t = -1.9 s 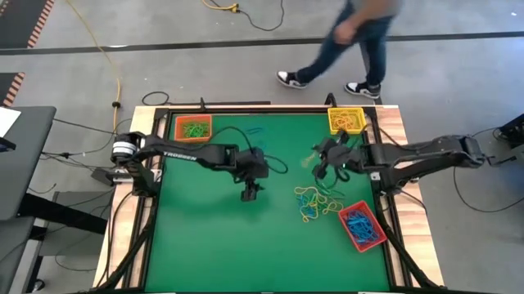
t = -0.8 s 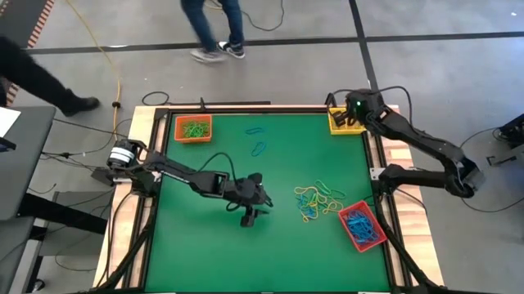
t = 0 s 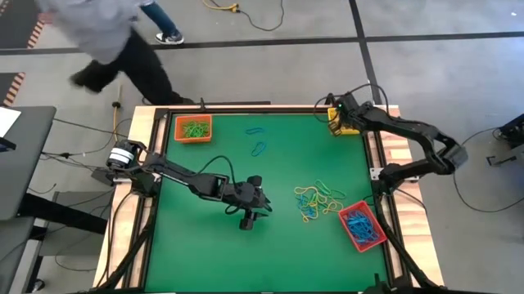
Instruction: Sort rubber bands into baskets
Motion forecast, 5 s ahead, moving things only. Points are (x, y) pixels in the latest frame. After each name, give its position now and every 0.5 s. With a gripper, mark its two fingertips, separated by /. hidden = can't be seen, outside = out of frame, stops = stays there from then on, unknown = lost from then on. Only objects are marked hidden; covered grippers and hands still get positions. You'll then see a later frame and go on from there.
blue rubber band: (259, 149) (259, 149) (259, 149) (259, 149) (259, 149) (259, 149) (259, 149) (259, 149) (259, 150) (273, 170) (280, 181)
robot's left gripper: (269, 203)/(268, 215) (269, 203)/(268, 215) (269, 202)/(268, 214) (266, 187)/(266, 199) (260, 165)/(262, 175) (251, 142)/(255, 151) (254, 144)/(257, 151) (256, 148)/(258, 155) (259, 154)/(259, 154) (270, 172)/(270, 172) (274, 181)/(274, 181)
robot's right gripper: (346, 117)/(347, 116) (342, 122)/(349, 118) (337, 122)/(347, 116) (317, 138)/(325, 130) (292, 158)/(298, 148) (284, 171)/(290, 160) (283, 170)/(288, 159) (283, 171)/(288, 160) (283, 172)/(288, 161) (280, 179)/(284, 167) (279, 192)/(280, 178)

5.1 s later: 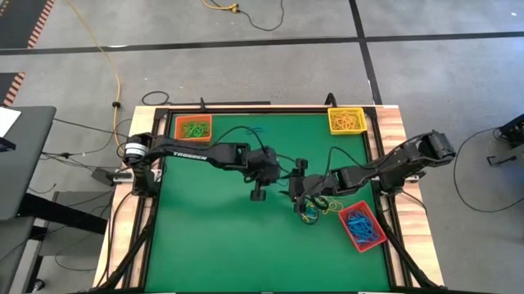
blue rubber band: (281, 183) (282, 187) (283, 187) (286, 186) (318, 202) (347, 217) (354, 222) (356, 224) stops
robot's left gripper: (275, 182)/(275, 182) (275, 187)/(275, 187) (275, 189)/(275, 189) (274, 188)/(274, 191) (273, 197)/(271, 206) (273, 202)/(271, 211) (273, 202)/(271, 211) (273, 204)/(271, 213) (273, 203)/(271, 212) (273, 184)/(272, 192) (255, 134)/(258, 142)
robot's right gripper: (279, 191)/(280, 178) (280, 189)/(281, 183) (281, 188)/(281, 185) (284, 188)/(284, 188) (317, 199)/(317, 199) (359, 215)/(359, 215) (373, 224)/(373, 224) (372, 229)/(373, 226) (364, 231)/(368, 220) (328, 210)/(332, 199) (304, 192)/(307, 180)

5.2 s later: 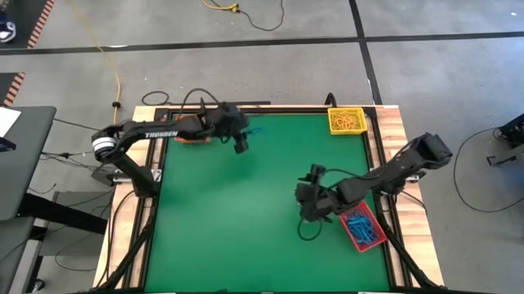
blue rubber band: (255, 131) (255, 131) (255, 131) (254, 129) (261, 144) (270, 163) (277, 176) (279, 180) (281, 182) (292, 189) (337, 215)
robot's left gripper: (248, 126)/(251, 133) (245, 126)/(247, 132) (248, 129)/(250, 135) (249, 132)/(249, 132) (253, 138)/(253, 138) (263, 163)/(263, 163) (267, 172)/(267, 172) (269, 178)/(269, 178) (268, 179)/(268, 179) (268, 184)/(266, 190) (275, 201)/(273, 207)
robot's right gripper: (295, 189)/(298, 178) (287, 190)/(290, 179) (287, 191)/(290, 180) (287, 191)/(289, 180) (287, 183)/(290, 173) (280, 181)/(284, 170) (274, 187)/(278, 176) (275, 183)/(277, 176) (277, 180)/(277, 180) (295, 188)/(295, 188) (339, 215)/(339, 215)

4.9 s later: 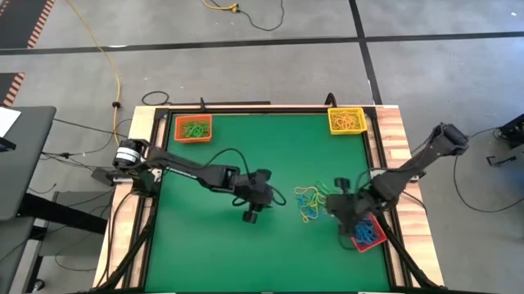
blue rubber band: (329, 212) (356, 223) (358, 223) (357, 224) (357, 224) (357, 224) hidden hidden hidden hidden hidden
robot's left gripper: (273, 199)/(272, 206) (275, 201)/(273, 208) (274, 205)/(272, 211) (274, 207)/(272, 214) (274, 207)/(272, 213) (274, 207)/(272, 213) (275, 204)/(273, 211) (280, 188)/(280, 195) (287, 182)/(286, 188) (297, 188)/(296, 194) (297, 188)/(297, 189)
robot's right gripper: (329, 212)/(329, 212) (370, 223)/(370, 222) (371, 220)/(371, 219) (368, 223)/(370, 219) (365, 227)/(368, 218) (359, 225)/(364, 214) (327, 214)/(330, 201) (314, 185)/(322, 173) (311, 172)/(320, 160) stops

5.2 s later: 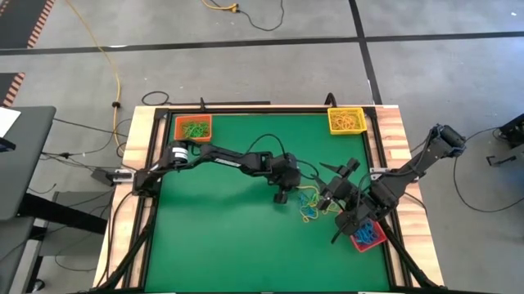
yellow rubber band: (305, 192) (300, 188) (286, 171) (289, 174) (293, 176) (295, 176) (297, 171) (300, 146) (304, 121) (323, 112) (337, 111)
robot's left gripper: (296, 188)/(296, 188) (288, 177)/(288, 177) (290, 167)/(290, 167) (291, 168)/(291, 168) (293, 172)/(293, 172) (293, 173)/(293, 173) (290, 175)/(290, 175) (273, 179)/(272, 189) (266, 198)/(265, 208) (269, 202)/(267, 212) (269, 202)/(268, 212)
robot's right gripper: (312, 173)/(321, 162) (314, 177)/(321, 166) (310, 175)/(317, 165) (295, 174)/(301, 164) (288, 179)/(292, 168) (290, 173)/(290, 173) (290, 173)/(290, 173) (294, 162)/(294, 162) (304, 129)/(304, 129) (337, 104)/(337, 104) (351, 101)/(351, 101)

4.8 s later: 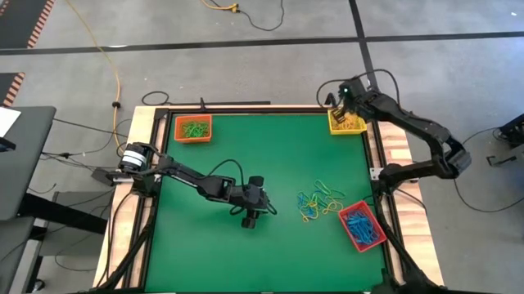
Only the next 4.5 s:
yellow rubber band: (337, 109) (337, 113) (338, 116) (339, 119) stops
robot's right gripper: (350, 101)/(350, 101) (348, 111)/(349, 111) (345, 122)/(347, 120) (343, 119)/(352, 113) (330, 140)/(337, 133) (320, 177)/(323, 167) (314, 193)/(316, 183) (316, 198)/(317, 188) (315, 201)/(315, 192) (315, 196)/(315, 195)

